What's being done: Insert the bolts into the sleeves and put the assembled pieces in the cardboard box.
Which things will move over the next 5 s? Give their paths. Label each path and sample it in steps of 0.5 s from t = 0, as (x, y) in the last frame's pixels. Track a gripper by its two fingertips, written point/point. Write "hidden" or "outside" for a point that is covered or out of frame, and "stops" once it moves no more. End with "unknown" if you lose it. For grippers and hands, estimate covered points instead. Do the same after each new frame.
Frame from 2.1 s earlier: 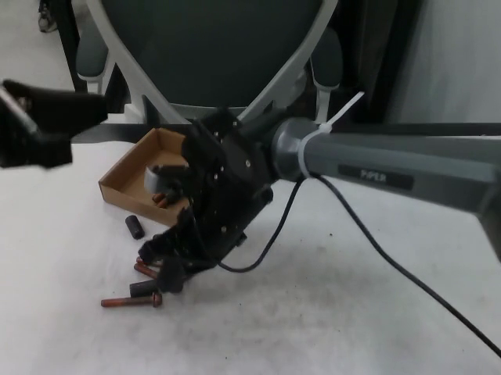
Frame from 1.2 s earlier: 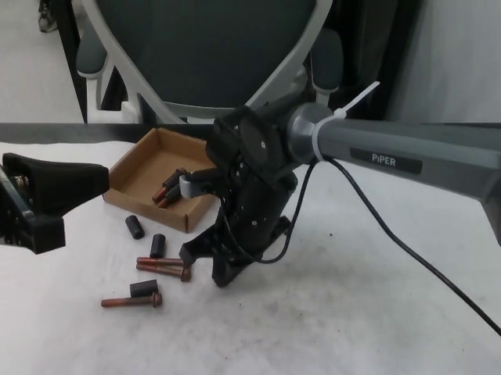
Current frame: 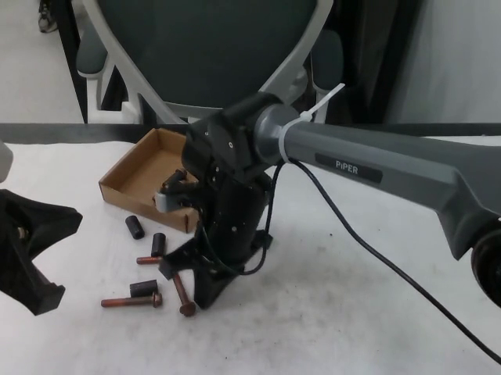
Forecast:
black sleeve: (144, 288) (144, 288) (144, 288) (144, 288) (144, 288) (144, 288) (144, 288) (144, 288) (138, 275) (127, 247) (94, 254)
copper bolt: (132, 302) (132, 302) (132, 302) (132, 302) (132, 302) (133, 302) (133, 303) (129, 315) stops
left gripper: (81, 223)/(75, 212) (104, 235)/(99, 224) (143, 254)/(139, 243) (150, 246)/(143, 232) (151, 258)/(142, 242) (151, 277)/(144, 260) (153, 295)/(147, 276) (152, 300)/(149, 280) (146, 284)/(144, 269) (136, 258)/(132, 241) (106, 270)/(95, 247)
right gripper: (204, 309)/(197, 302) (250, 284)/(243, 276) (313, 268)/(304, 259) (354, 318)/(342, 305) (361, 338)/(349, 324) (360, 337)/(348, 323) (360, 337)/(348, 323) (358, 335)/(346, 321) (343, 327)/(332, 312) (320, 315)/(310, 301) (266, 303)/(258, 291)

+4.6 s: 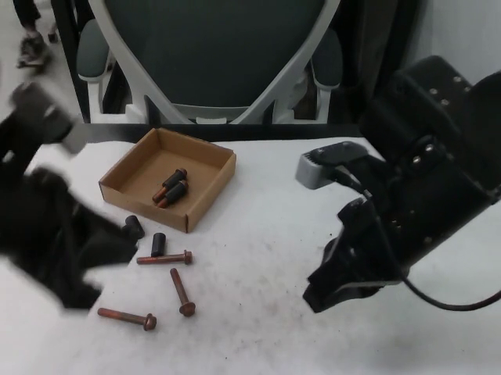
copper bolt: (182, 292) (182, 292) (182, 292) (182, 292) (182, 292) hidden (208, 259) stops
black sleeve: (124, 241) (86, 257) (56, 270) stops
left gripper: (134, 253)/(129, 235) (99, 274)/(87, 250) (70, 291)/(53, 262) stops
right gripper: (315, 312)/(305, 298) (254, 300)/(246, 289) (194, 293)/(187, 284) (154, 311)/(148, 302) (165, 332)/(159, 325) (194, 316)/(188, 310) (216, 254)/(211, 249) (198, 240)/(192, 235) (212, 251)/(206, 246) (232, 265)/(227, 259) (230, 261)/(224, 257)

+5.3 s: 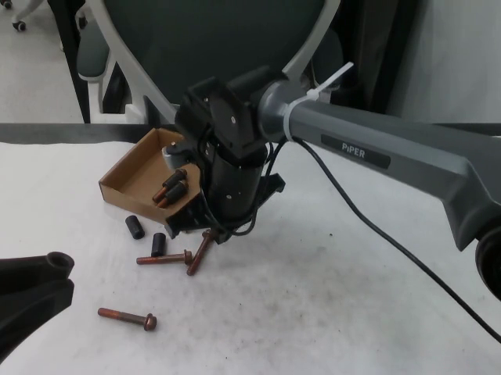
copper bolt: (201, 252) (201, 252) (201, 252) (201, 252) (201, 252) (200, 249) (204, 250) (212, 252) (216, 254) (220, 257) (228, 259)
black sleeve: (56, 270) (31, 263) (27, 270) (33, 302) (43, 305) stops
left gripper: (70, 291)/(53, 262) (50, 280)/(31, 254) (47, 283)/(27, 253) (52, 313)/(33, 287) (62, 321)/(42, 294) stops
right gripper: (221, 243)/(215, 239) (217, 238)/(211, 234) (198, 235)/(192, 233) (213, 240)/(179, 235) (211, 257)/(179, 252) (216, 248)/(186, 242) (224, 251)/(199, 248) (224, 252)/(207, 250) (231, 255)/(206, 253) (238, 260)/(207, 256) (235, 261)/(220, 260)

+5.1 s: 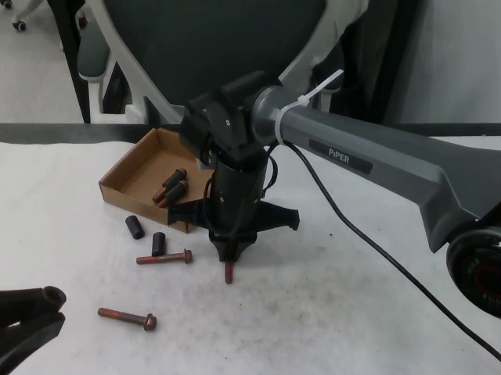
copper bolt: (229, 259) (237, 234) (254, 230) (269, 221) (283, 213) (258, 241) (258, 244) (258, 241) (257, 241) (253, 239) (232, 230)
black sleeve: (43, 305) (82, 324) (97, 337) (159, 340) (222, 344) (243, 319) (243, 298) (246, 300) (249, 300) (247, 274) (229, 240)
left gripper: (62, 321)/(42, 294) (99, 342)/(87, 311) (112, 355)/(103, 324) (172, 357)/(164, 329) (232, 360)/(225, 333) (252, 334)/(244, 308) (254, 312)/(245, 288) (257, 313)/(247, 288) (258, 313)/(250, 288) (258, 286)/(248, 264) (241, 250)/(231, 231)
right gripper: (234, 262)/(223, 261) (241, 233)/(230, 233) (258, 228)/(247, 229) (264, 218)/(260, 213) (270, 207)/(274, 197) (244, 235)/(249, 224) (243, 237)/(248, 226) (243, 234)/(248, 223) (243, 234)/(247, 223) (242, 233)/(246, 221) (238, 246)/(242, 234)

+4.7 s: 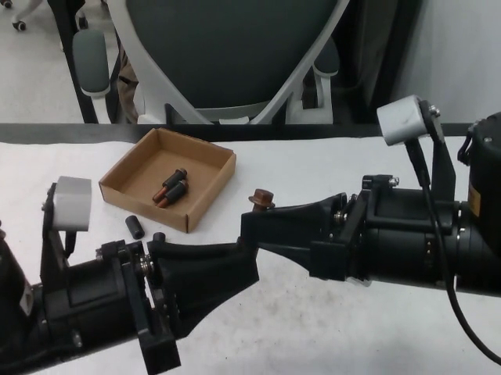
copper bolt: (251, 237) (220, 226) (187, 211) (157, 176) (156, 180) (140, 151) (138, 149) (143, 165) (148, 176) (153, 184) (154, 187)
black sleeve: (246, 259) (218, 228) (188, 197) (160, 166) (160, 172) (145, 143) (143, 142) (148, 158) (152, 170) (155, 179) (157, 182)
left gripper: (257, 270)/(246, 250) (230, 237)/(221, 218) (202, 205)/(194, 188) (172, 177)/(166, 164) (177, 184)/(168, 168) (165, 143)/(154, 134) (165, 136)/(153, 131) (170, 151)/(158, 146) (168, 157)/(154, 141) (162, 156)/(147, 124) (145, 109)/(128, 81)
right gripper: (242, 232)/(246, 220) (236, 255)/(239, 242) (237, 286)/(237, 272) (256, 344)/(252, 330) (216, 344)/(211, 328) (204, 286)/(198, 273) (192, 247)/(186, 236) (182, 248)/(177, 238) (176, 253)/(171, 243) (172, 249)/(167, 239) (179, 258)/(173, 248)

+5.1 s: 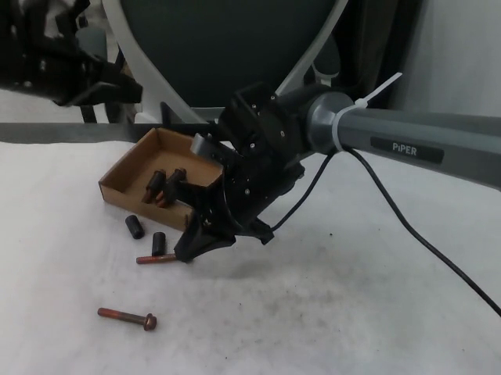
left gripper: (141, 95)/(123, 70) (117, 150)/(106, 138) (100, 211)/(92, 198) (95, 221)/(88, 208) (97, 232)/(90, 220) (107, 263)/(99, 248) (118, 297)/(108, 279) (129, 332)/(118, 310) (132, 310)/(124, 290) (136, 319)/(132, 298) (140, 328)/(139, 307)
right gripper: (182, 261)/(175, 252) (183, 253)/(177, 245) (168, 264)/(162, 258) (203, 269)/(197, 263) (208, 233)/(203, 226) (218, 215)/(212, 208) (231, 204)/(225, 196) (244, 193)/(238, 184) (293, 245)/(287, 232) (290, 249)/(284, 236) (288, 254)/(281, 239)

